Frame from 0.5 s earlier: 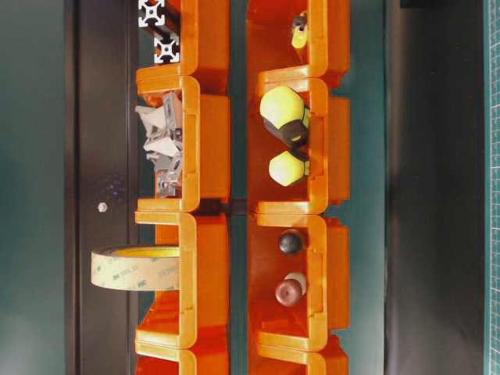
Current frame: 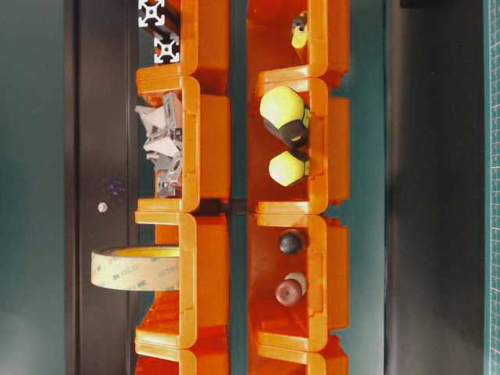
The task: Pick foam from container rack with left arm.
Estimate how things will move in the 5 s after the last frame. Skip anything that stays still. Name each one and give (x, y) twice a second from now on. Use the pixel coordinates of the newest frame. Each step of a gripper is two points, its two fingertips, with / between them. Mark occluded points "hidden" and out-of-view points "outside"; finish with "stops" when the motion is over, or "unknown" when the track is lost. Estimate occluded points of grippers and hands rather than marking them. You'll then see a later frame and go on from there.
roll of 3M foam tape: (144, 268) (144, 268) (144, 268) (144, 268) (144, 268) (143, 266) (143, 264) (99, 265) (60, 261) (75, 235) (215, 196)
black two-finger gripper: outside outside outside (56, 322)/(109, 365) (60, 278)/(115, 315) (72, 253)/(119, 291) (86, 233)/(122, 273) (62, 238)/(98, 268) (36, 246)/(75, 267) (31, 244)/(85, 265) (151, 203)/(210, 220)

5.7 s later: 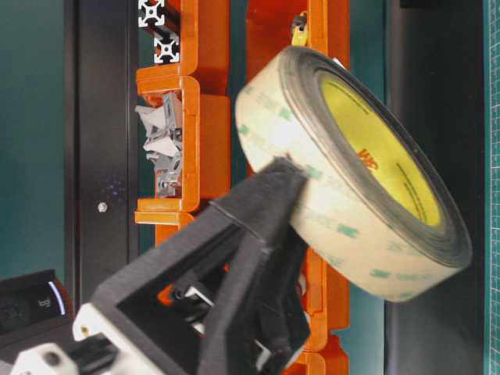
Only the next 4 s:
roll of 3M foam tape: (353, 173) (421, 178) hidden hidden hidden hidden hidden hidden hidden
black two-finger gripper: (294, 161)/(342, 174) (295, 165)/(345, 176) (301, 163)/(348, 174) (282, 164)/(332, 175) (188, 218)/(261, 211) (69, 352)/(161, 313) (82, 367)/(123, 352) (108, 354)/(126, 361) (109, 354)/(127, 361)

